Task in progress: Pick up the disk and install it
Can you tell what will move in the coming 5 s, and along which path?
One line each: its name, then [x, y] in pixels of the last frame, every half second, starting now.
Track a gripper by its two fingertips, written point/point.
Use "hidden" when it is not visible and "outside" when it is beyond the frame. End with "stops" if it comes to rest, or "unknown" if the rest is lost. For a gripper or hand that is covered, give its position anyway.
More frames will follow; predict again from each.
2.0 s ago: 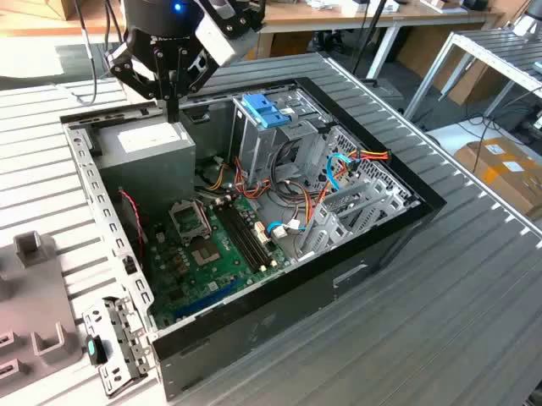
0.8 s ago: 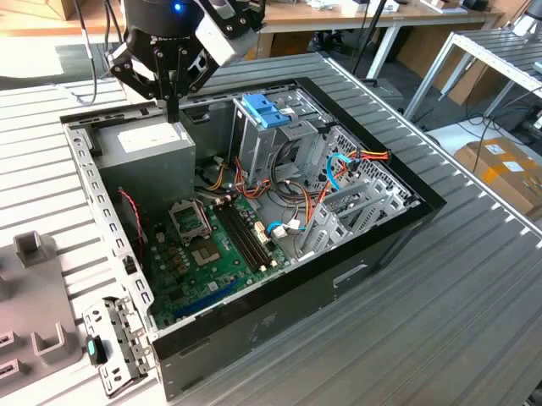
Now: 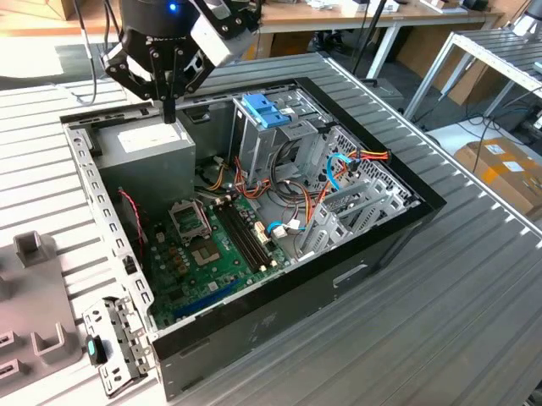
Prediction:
gripper: [167, 120]/[166, 121] [157, 122]/[157, 122] [145, 125]/[145, 125] [135, 127]/[134, 127] [126, 129]/[126, 129] [118, 131]/[117, 131] [113, 132]/[112, 132] [106, 134]/[106, 134] [99, 135]/[99, 135] [91, 137]/[91, 137] [81, 140]/[80, 140]

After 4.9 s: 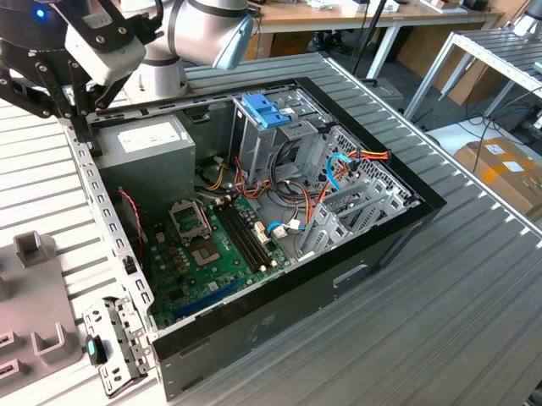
gripper: [82, 139]/[82, 139] [74, 141]/[74, 141] [66, 143]/[65, 143] [58, 145]/[58, 145] [47, 148]/[47, 148] [38, 150]/[37, 150] [28, 152]/[27, 153] [20, 154]/[19, 154] [12, 156]/[12, 156] [2, 159]/[1, 159] outside

